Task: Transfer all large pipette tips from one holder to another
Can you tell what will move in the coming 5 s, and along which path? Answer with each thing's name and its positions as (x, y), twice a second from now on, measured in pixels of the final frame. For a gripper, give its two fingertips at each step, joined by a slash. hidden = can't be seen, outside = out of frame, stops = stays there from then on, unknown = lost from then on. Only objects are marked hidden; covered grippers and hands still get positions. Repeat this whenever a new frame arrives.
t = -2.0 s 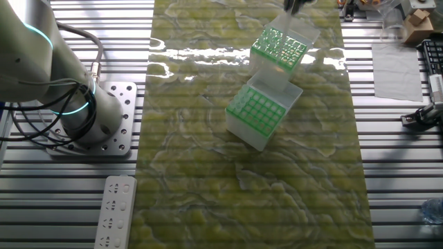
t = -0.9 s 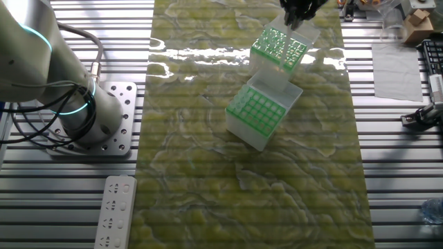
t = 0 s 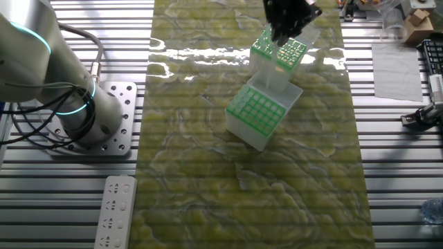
clear large pipette tip: (273, 59) (268, 64) (262, 68) (258, 71) (255, 72) (255, 75) (255, 78) (255, 82) (252, 92) (248, 101) (248, 101)
gripper: (275, 42)/(278, 45) (266, 47)/(269, 50) (262, 49)/(265, 52) (259, 51)/(261, 53) (256, 52)/(259, 54) (257, 54)/(260, 57) (257, 58)/(260, 61) (258, 62)/(261, 64) (254, 59)/(265, 67) (263, 48)/(271, 56) (276, 24)/(280, 30)

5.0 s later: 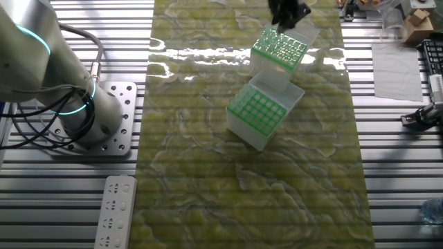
clear large pipette tip: (270, 57) (270, 57) (270, 57) (270, 57) (270, 57) (270, 57) (270, 57) (270, 57) (270, 57) (272, 54) (276, 42)
gripper: (276, 24)/(280, 30) (281, 16)/(283, 22) (280, 21)/(282, 28) (282, 34)/(284, 40) (281, 39)/(283, 45) (279, 40)/(281, 46) (276, 41)/(278, 47) (274, 41)/(276, 48) (273, 42)/(274, 48) (275, 39)/(275, 42) (280, 23)/(281, 26)

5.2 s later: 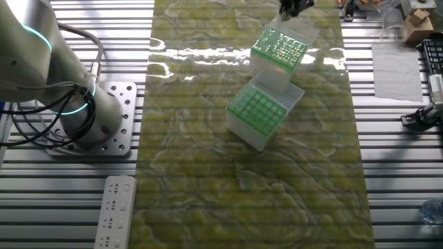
clear large pipette tip: (279, 35) (285, 25) (285, 28) (279, 47) (269, 70) (259, 85) (251, 92) (248, 95) (248, 97) (248, 99) (243, 118)
gripper: (283, 16)/(284, 19) (291, 2)/(292, 5) (293, 4)/(295, 7) (286, 31)/(289, 35) (273, 56)/(276, 59) (263, 68)/(266, 71) (256, 74)/(259, 77) (253, 76)/(256, 79) (251, 77)/(254, 80) (251, 79)/(254, 82) (249, 77)/(257, 85)

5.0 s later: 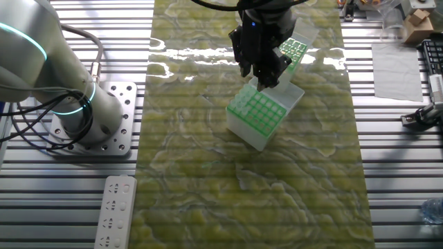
gripper: (249, 77)/(257, 85) (258, 65)/(266, 74) (276, 36)/(276, 36) (278, 11)/(278, 11) (278, 11)/(278, 11) (279, 20)/(279, 20) (278, 27)/(278, 27) (286, 29)/(286, 29) (279, 31)/(279, 31) (276, 34)/(276, 37) (275, 35)/(276, 41)

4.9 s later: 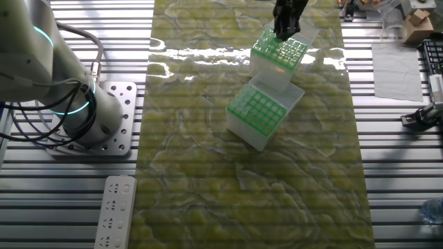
clear large pipette tip: (267, 53) (267, 53) (267, 52) (268, 48) (272, 36) (275, 27) (276, 25) (274, 33) (268, 56) (262, 76) (258, 82)
gripper: (276, 34)/(277, 40) (275, 34)/(276, 40) (270, 36)/(271, 42) (271, 35)/(272, 39) (275, 24)/(276, 27) (281, 1)/(281, 4) outside (282, 15)/(285, 19) (275, 45)/(277, 49) (268, 61)/(271, 64) (266, 68)/(269, 71)

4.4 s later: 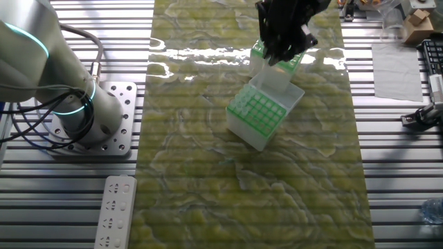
clear large pipette tip: (263, 75) (259, 81) (254, 87) (251, 92) (251, 95) (246, 111) stops
gripper: (269, 59)/(271, 62) (266, 67)/(269, 70) (261, 73)/(264, 76) (259, 75)/(262, 78) (259, 77)/(262, 80) (257, 76)/(263, 82) (265, 58)/(274, 72) (283, 32)/(291, 46) (282, 14)/(287, 27) (274, 13)/(279, 25) (269, 18)/(274, 29)

